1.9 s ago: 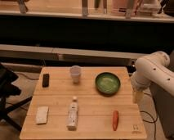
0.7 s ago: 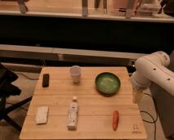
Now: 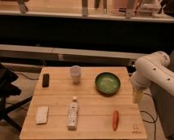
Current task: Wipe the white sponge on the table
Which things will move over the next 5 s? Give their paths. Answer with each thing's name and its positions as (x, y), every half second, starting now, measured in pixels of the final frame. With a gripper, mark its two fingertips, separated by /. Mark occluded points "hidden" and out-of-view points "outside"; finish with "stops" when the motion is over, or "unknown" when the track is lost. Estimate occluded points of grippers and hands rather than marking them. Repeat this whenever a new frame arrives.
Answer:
robot's right gripper: (135, 103)/(130, 83) (129, 104)/(120, 84) (124, 105)/(114, 85) (121, 106)/(109, 87) (111, 106)/(98, 88) (108, 107)/(94, 89) (101, 106)/(86, 90) (99, 106)/(83, 91) (91, 106)/(75, 92) (88, 106)/(71, 93) (84, 105)/(66, 94)

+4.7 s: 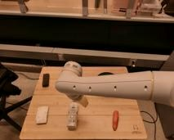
robot's right gripper: (85, 105)/(68, 93) (82, 105)/(64, 95) (79, 105)/(60, 96) (74, 106)/(54, 99) (69, 109)/(49, 104) (67, 113)/(47, 109) (66, 116)/(45, 112) (64, 118)/(44, 115) (62, 120)/(43, 117) stops

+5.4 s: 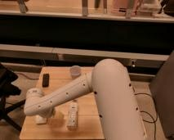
white sponge: (42, 115) (42, 114) (44, 113) (51, 113) (56, 113) (58, 112) (60, 110) (63, 109) (66, 108) (69, 106) (71, 105)
white bottle: (73, 114) (73, 114) (73, 114) (73, 114) (73, 114) (73, 114) (73, 114) (74, 114) (77, 114) (79, 114) (80, 114)
robot's right gripper: (62, 119)/(44, 116) (63, 119)/(45, 116) (62, 118)/(51, 115) (58, 116)/(57, 115) (60, 115)/(59, 114) (61, 114)/(60, 114) (64, 113)/(63, 112) (65, 112)/(64, 111) (69, 110)/(67, 110) (73, 109)/(72, 108) (74, 108)/(72, 107)

